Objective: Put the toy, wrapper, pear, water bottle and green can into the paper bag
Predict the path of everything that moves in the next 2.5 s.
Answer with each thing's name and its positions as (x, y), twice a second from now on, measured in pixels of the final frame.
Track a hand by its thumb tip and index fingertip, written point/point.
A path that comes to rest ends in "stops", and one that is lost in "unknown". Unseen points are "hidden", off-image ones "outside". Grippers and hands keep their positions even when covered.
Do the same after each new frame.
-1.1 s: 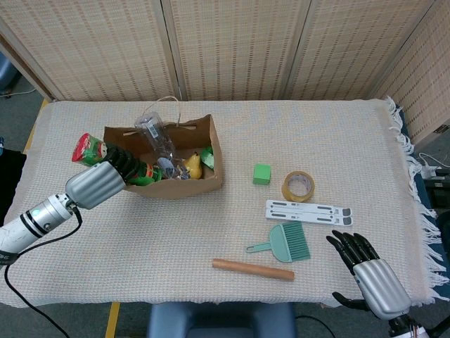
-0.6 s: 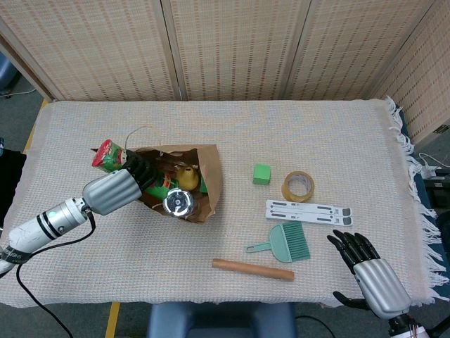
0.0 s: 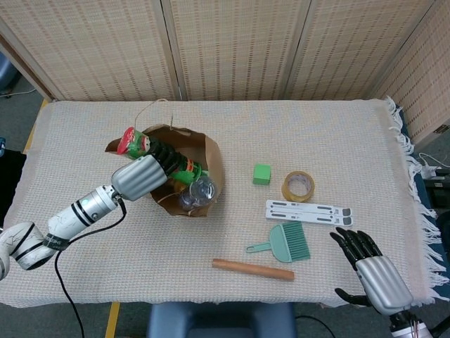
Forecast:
green can with red lid: (162, 158) (171, 156) hidden hidden (197, 143) (197, 143)
brown paper bag: (176, 169) (169, 161) (171, 153) (171, 149) stops
clear water bottle: (198, 193) (191, 171) (205, 155) (203, 136) (191, 127) (191, 127)
yellow pear: (181, 184) (191, 186) hidden hidden hidden hidden
left robot hand: (174, 174)/(184, 161) (183, 163)/(195, 146) (193, 156)/(205, 129) (194, 147)/(208, 119) (168, 144)/(183, 112) (136, 144)/(148, 104)
right robot hand: (336, 290)/(330, 233) (338, 285)/(334, 230) (341, 285)/(337, 228) (343, 284)/(340, 227) stops

